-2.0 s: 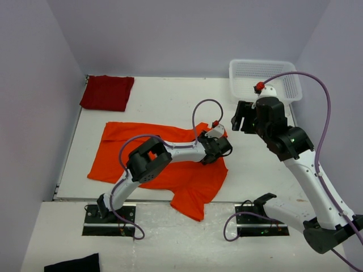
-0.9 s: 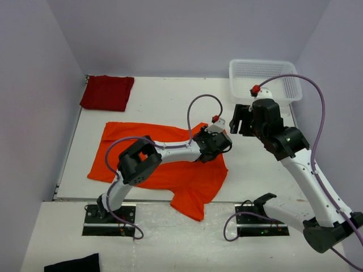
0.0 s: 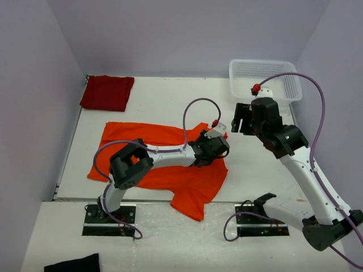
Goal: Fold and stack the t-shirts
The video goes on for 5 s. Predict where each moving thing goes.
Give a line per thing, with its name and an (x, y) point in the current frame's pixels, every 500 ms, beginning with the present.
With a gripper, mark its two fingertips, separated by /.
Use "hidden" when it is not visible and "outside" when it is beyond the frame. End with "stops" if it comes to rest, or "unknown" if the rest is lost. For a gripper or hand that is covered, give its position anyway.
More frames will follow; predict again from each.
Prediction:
robot's left gripper: (196, 140)/(200, 142) (197, 143)/(200, 145) (194, 141)/(197, 143) (192, 140)/(195, 142) (192, 142)/(192, 143) (191, 139)/(191, 139) (182, 148)/(182, 148) (172, 158)/(175, 159) (167, 154)/(178, 157) (162, 144)/(176, 147) (158, 143)/(173, 145)
robot's right gripper: (233, 122)/(250, 123) (236, 122)/(253, 123) (236, 122)/(253, 123) (236, 122)/(253, 123) (236, 122)/(253, 123) (236, 122)/(253, 123) (235, 122)/(252, 123) (219, 137)/(233, 137) (205, 147)/(212, 147) (198, 153)/(205, 153) (199, 155)/(203, 155)

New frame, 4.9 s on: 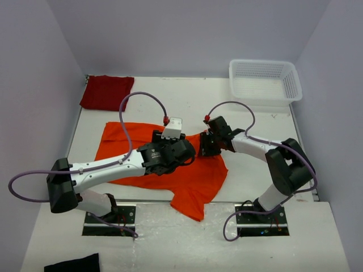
robot's left gripper: (158, 143)/(174, 144) (157, 144)/(172, 147) (159, 147)/(174, 150) (159, 146)/(173, 149) (157, 143)/(172, 145) (156, 142)/(171, 144) (155, 142)/(170, 144) (153, 140)/(168, 143) (153, 141)/(168, 143) (149, 139)/(165, 141) (147, 136)/(162, 137)
robot's right gripper: (198, 156)/(204, 155) (201, 153)/(201, 153) (203, 156)/(203, 156) (205, 173)/(206, 173) (207, 146)/(219, 146) (215, 142)/(221, 142) (214, 130)/(219, 131) (216, 130)/(222, 130) (218, 131)/(221, 131) (218, 132)/(220, 133) (220, 133)/(220, 133)

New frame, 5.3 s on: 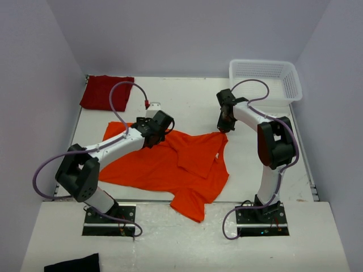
orange t-shirt: (165, 163) (165, 163) (165, 162) (166, 161) (166, 161) (167, 160) (166, 155) stops
robot's left gripper: (142, 135)/(156, 135) (129, 128)/(141, 125) (114, 128)/(125, 123) (109, 125)/(115, 122) (110, 127)/(114, 125) (111, 123)/(111, 123) (106, 121)/(106, 121) (105, 123)/(106, 123) (92, 112)/(100, 108) (112, 128)/(112, 128) (113, 130)/(113, 130)
robot's right gripper: (223, 132)/(223, 132) (224, 130)/(224, 130) (226, 128)/(226, 128) (227, 126)/(227, 126) (227, 125)/(227, 125) (227, 126)/(227, 126) (231, 123)/(231, 123) (230, 122)/(231, 122) (231, 114)/(237, 115) (218, 127)/(218, 127) (204, 150)/(205, 150)

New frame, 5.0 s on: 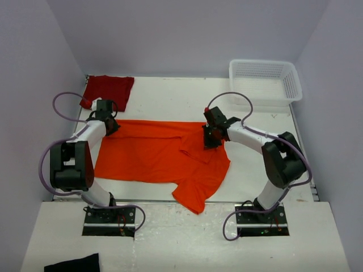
robot's left gripper: (113, 130)/(113, 130) (119, 123)/(120, 123) (123, 125)/(124, 125) (123, 127)/(124, 127) (123, 127)/(124, 127) (122, 128)/(123, 128) (118, 152)/(123, 148) (106, 164)/(111, 158) (97, 173)/(102, 167) (98, 174)/(102, 170) (100, 175)/(102, 173)
robot's right gripper: (205, 149)/(205, 149) (201, 187)/(208, 184) (203, 212)/(208, 209) (193, 213)/(200, 208) (194, 212)/(198, 209) (199, 210)/(199, 210) (196, 206)/(196, 206) (196, 208)/(196, 208) (183, 208)/(183, 208) (177, 207)/(177, 207) (178, 210)/(178, 210)

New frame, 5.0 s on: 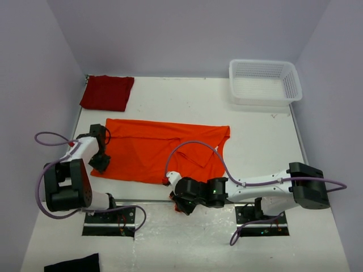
orange t-shirt: (163, 156) (163, 157) (159, 158) (160, 158) (163, 154) (163, 149) (163, 147) (163, 146) stops
robot's left gripper: (101, 173)/(102, 171) (89, 176)/(95, 170) (88, 174)/(88, 174) (92, 166)/(92, 166) (87, 156)/(87, 156) (89, 155)/(89, 155) (89, 153)/(89, 153) (92, 140)/(92, 140) (97, 137)/(97, 137) (99, 129)/(99, 129) (100, 129)/(106, 124)
robot's right gripper: (177, 209)/(177, 209) (177, 211)/(177, 211) (177, 210)/(177, 210) (180, 200)/(180, 200) (198, 183)/(198, 183) (215, 161)/(215, 161) (223, 149)/(223, 149) (220, 144)/(220, 144) (220, 139)/(220, 139) (219, 134)/(219, 134) (216, 132)/(216, 132)

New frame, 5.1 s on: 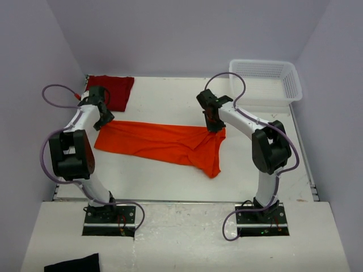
robot's left gripper: (100, 128)/(108, 122) (103, 115)/(113, 109) (110, 123)/(120, 118) (112, 124)/(121, 119) (112, 125)/(121, 119) (112, 125)/(121, 120) (112, 126)/(121, 121) (112, 126)/(122, 121) (113, 126)/(122, 121) stops
robot's right gripper: (216, 132)/(216, 132) (213, 120)/(221, 118) (194, 138)/(199, 137) (192, 146)/(198, 145) (192, 149)/(196, 148) (193, 149)/(194, 149) (192, 141)/(192, 141) (187, 130)/(187, 130) (184, 124)/(190, 122) (201, 125)/(209, 124) (209, 126)/(215, 126)

